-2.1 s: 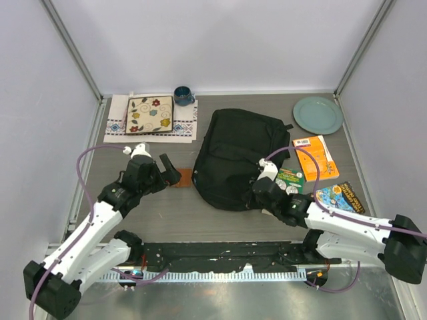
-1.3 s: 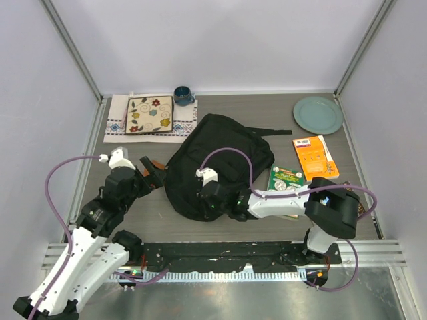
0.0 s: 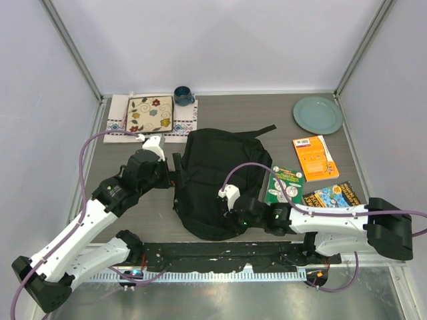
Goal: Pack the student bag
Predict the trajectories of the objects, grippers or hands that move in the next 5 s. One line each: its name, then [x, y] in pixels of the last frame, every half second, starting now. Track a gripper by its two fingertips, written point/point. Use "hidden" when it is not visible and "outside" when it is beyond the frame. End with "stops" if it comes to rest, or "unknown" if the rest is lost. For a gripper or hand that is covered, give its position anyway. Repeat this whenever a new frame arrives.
black backpack: [219, 181] [216, 174] [216, 171] [216, 171] [215, 172] [215, 172] [215, 173] [214, 174] [213, 175] stops
robot's left gripper: [166, 174]/[189, 174] [169, 175]/[191, 175] [187, 174]/[210, 176] [217, 186]/[238, 192] [234, 190]/[246, 193] [240, 192]/[240, 192] [241, 176]/[241, 176] [235, 176]/[236, 176] [232, 173]/[233, 173] [229, 168]/[229, 168] [232, 170]/[232, 171]
robot's right gripper: [226, 226]/[227, 224] [232, 213]/[235, 211] [245, 199]/[257, 201] [262, 199]/[269, 203] [269, 198]/[274, 202] [261, 201]/[266, 204] [242, 200]/[251, 205] [235, 194]/[245, 200] [235, 202]/[236, 203] [247, 201]/[254, 203] [247, 190]/[258, 197]

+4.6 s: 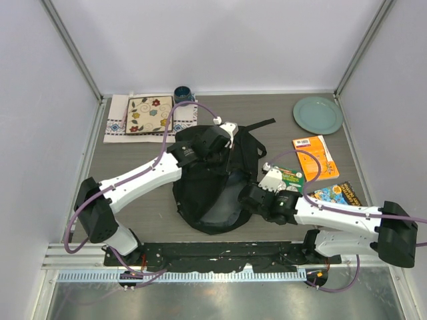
robot's left gripper: [230, 168]/[231, 169] [232, 171]/[232, 171] [229, 175]/[229, 175] [229, 175]/[230, 175] [215, 177]/[231, 184] [205, 194]/[221, 205] [212, 204]/[217, 207] [217, 193]/[218, 193] [224, 181]/[225, 181] [222, 175]/[223, 175] [219, 172]/[220, 173]
robot's right gripper: [245, 200]/[257, 203] [247, 191]/[258, 199] [247, 169]/[255, 184] [232, 165]/[237, 181] [235, 176]/[235, 176] [235, 175]/[235, 176] [235, 175]/[236, 177] [257, 179]/[267, 192] [243, 196]/[261, 206] [246, 203]/[248, 203] [255, 208]/[255, 208]

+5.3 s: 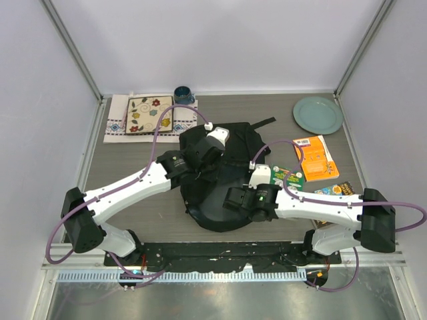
black backpack: [221, 175] [212, 171] stops
green book with coins on the cover: [283, 193] [283, 193] [283, 193] [283, 193] [283, 193] [284, 192] [286, 190] [285, 183] [279, 169] [272, 165] [271, 162]
robot's left gripper: [217, 170]/[218, 171] [206, 169]/[208, 170] [218, 165]/[241, 170] [261, 175]/[282, 179] [264, 190]/[283, 191] [269, 192]/[276, 192] [275, 187]/[280, 187] [279, 183]/[283, 184] [267, 163]/[271, 164] [258, 165]/[261, 165] [258, 158]/[261, 159]
robot's right gripper: [254, 203]/[255, 203] [237, 196]/[253, 198] [281, 180]/[299, 194] [299, 182]/[313, 200] [289, 187]/[302, 204] [289, 191]/[300, 203] [289, 191]/[299, 202] [290, 178]/[303, 194] [294, 161]/[306, 176] [278, 161]/[286, 171] [276, 160]/[278, 162]

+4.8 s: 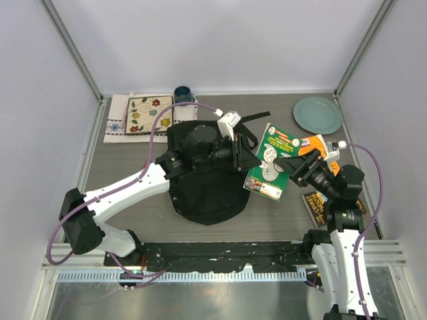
green book with coins on the cover: [272, 162] [269, 163] [262, 167] [254, 171] [234, 169] [222, 163] [223, 161] [224, 162] [253, 164] [283, 170] [288, 174]
robot's left gripper: [258, 161]/[261, 162] [244, 155]/[261, 158] [242, 142]/[258, 145] [256, 144]/[259, 145] [225, 147]/[229, 147] [206, 143]/[209, 140] [207, 140]/[209, 137] [203, 143]/[205, 140] [195, 153]/[213, 149] [212, 192]/[231, 203] [223, 199]/[234, 207]
robot's right gripper: [275, 159]/[280, 167] [275, 161]/[275, 163] [272, 162]/[271, 163] [260, 169]/[259, 169] [263, 165]/[270, 170] [259, 181]/[265, 190] [233, 180]/[240, 188] [227, 174]/[229, 176] [253, 175]/[256, 178] [282, 181]/[286, 184] [284, 185]/[288, 188]

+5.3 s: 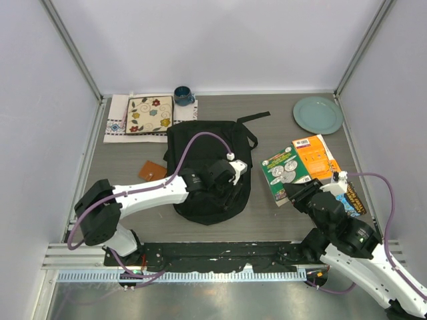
green book with coins on the cover: [288, 175] [288, 175] [288, 176] [284, 178] [273, 184] [298, 184] [298, 185] stops
robot's left gripper: [225, 200]/[233, 205] [228, 201]/[233, 205] [230, 204]/[230, 204] [227, 190]/[227, 190] [225, 164]/[227, 165] [218, 192]/[232, 201] [223, 196]/[234, 203] [224, 196]/[232, 201] [222, 193]/[233, 200] [220, 185]/[234, 193] [222, 191]/[234, 199]
robot's right gripper: [285, 185]/[289, 188] [285, 186]/[289, 189] [285, 186]/[289, 189] [282, 188]/[286, 191] [272, 195]/[274, 198] [297, 194]/[300, 198] stops

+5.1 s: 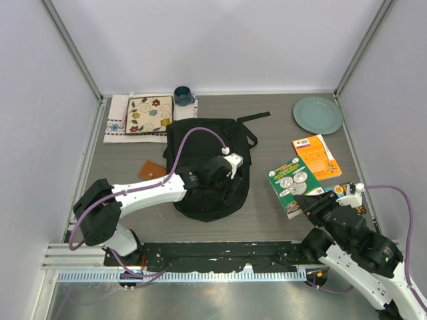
black backpack: [208, 168] [208, 168] [209, 168] [208, 167] [208, 167] [215, 167] [215, 167] [222, 160] [222, 167] stops
green book with coins on the cover: [296, 187] [296, 187] [296, 187] [296, 187] [296, 188] [286, 188] [271, 185] [249, 188] [236, 175] [228, 163] hidden
robot's left gripper: [222, 191]/[234, 199] [223, 193]/[233, 200] [226, 193]/[238, 201] [220, 192]/[231, 200] [226, 196]/[227, 197] [234, 169]/[234, 169] [227, 158]/[227, 158] [236, 151]/[237, 151] [240, 156]/[240, 156] [241, 156]/[241, 157] [237, 159]/[238, 159]
robot's right gripper: [295, 197]/[299, 200] [295, 197]/[299, 200] [295, 197]/[298, 200] [295, 197]/[299, 201] [296, 198]/[299, 201] [286, 198]/[290, 201] [275, 195]/[278, 198] [256, 196]/[258, 199] [241, 182]/[244, 185] [233, 168]/[235, 172] [217, 163]/[221, 168]

